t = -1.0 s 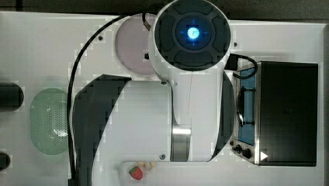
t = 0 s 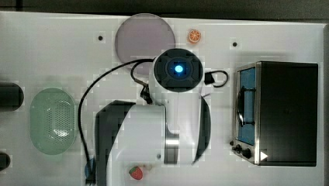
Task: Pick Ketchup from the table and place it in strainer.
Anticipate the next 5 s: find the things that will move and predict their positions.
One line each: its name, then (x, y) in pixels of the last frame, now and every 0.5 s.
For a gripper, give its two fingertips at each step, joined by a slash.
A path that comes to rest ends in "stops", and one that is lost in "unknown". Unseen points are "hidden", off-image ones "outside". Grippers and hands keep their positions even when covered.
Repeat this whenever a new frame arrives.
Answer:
red ketchup bottle: hidden (153, 105) (153, 105) (153, 105) (152, 106) (153, 107) (136, 110) (112, 114) (75, 117) (44, 116) (59, 123)
gripper: (182, 112)/(154, 99) (177, 111)/(152, 111) (173, 103)/(149, 106) (172, 110)/(150, 112) (168, 114)/(152, 115) (170, 116)/(154, 117) (168, 104)/(147, 106) (126, 101)/(105, 104) (79, 119)/(59, 121) (46, 126)/(25, 126) (60, 130)/(34, 127)

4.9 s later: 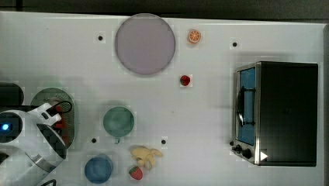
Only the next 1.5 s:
gripper: (58, 132)/(32, 130) (64, 111)/(37, 106) (109, 86)/(80, 70) (178, 100)/(155, 73)

